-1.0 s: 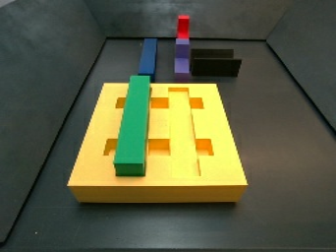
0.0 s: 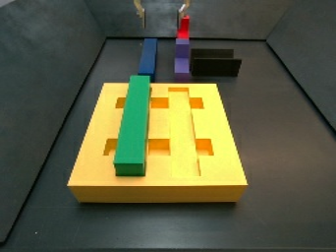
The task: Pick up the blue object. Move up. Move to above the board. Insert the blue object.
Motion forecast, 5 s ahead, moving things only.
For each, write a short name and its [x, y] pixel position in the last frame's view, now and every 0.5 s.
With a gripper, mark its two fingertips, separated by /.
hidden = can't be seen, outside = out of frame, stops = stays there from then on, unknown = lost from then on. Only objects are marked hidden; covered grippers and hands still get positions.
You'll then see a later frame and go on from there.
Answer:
long blue block: [149, 59] [149, 59] [149, 59] [147, 59] [144, 59] [142, 55] [141, 43] [141, 31] [140, 24] hidden hidden
robot gripper: [144, 28]/[178, 28] [132, 49]/[164, 51] [130, 57]/[161, 58] [133, 57]/[157, 58] [136, 57]/[152, 58] [135, 53]/[151, 54] [134, 40]/[151, 41] [134, 27]/[151, 28] [134, 19]/[151, 21] outside outside

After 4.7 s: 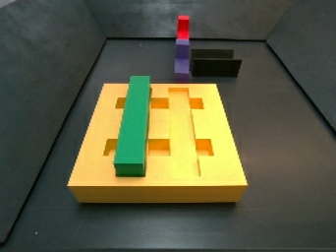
long blue block: hidden hidden hidden [187, 14] [193, 48] [199, 83] [196, 108] [184, 117] [190, 120] [189, 121] [183, 123]
robot gripper: outside outside outside outside outside outside [178, 100]/[206, 101] [168, 107]/[196, 108] [173, 110]/[201, 110] [173, 111]/[200, 111] [167, 112]/[195, 114]

